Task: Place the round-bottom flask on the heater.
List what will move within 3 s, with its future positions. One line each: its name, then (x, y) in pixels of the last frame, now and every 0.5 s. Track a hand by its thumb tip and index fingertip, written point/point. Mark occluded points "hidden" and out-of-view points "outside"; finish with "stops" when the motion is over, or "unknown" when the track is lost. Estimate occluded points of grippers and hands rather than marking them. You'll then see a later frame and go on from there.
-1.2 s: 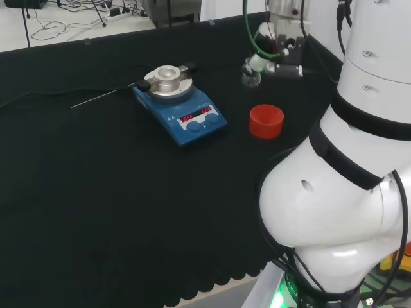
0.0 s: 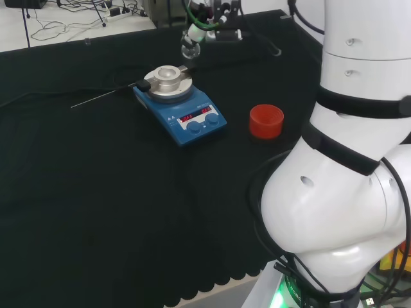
clear glass round-bottom flask: (189, 46) (179, 51) (169, 56) (168, 61) (167, 66) stops
robot hand: (187, 42)/(191, 35) (175, 47)/(179, 40) (166, 52)/(170, 44) (165, 56)/(169, 48) (165, 61)/(168, 52) stops

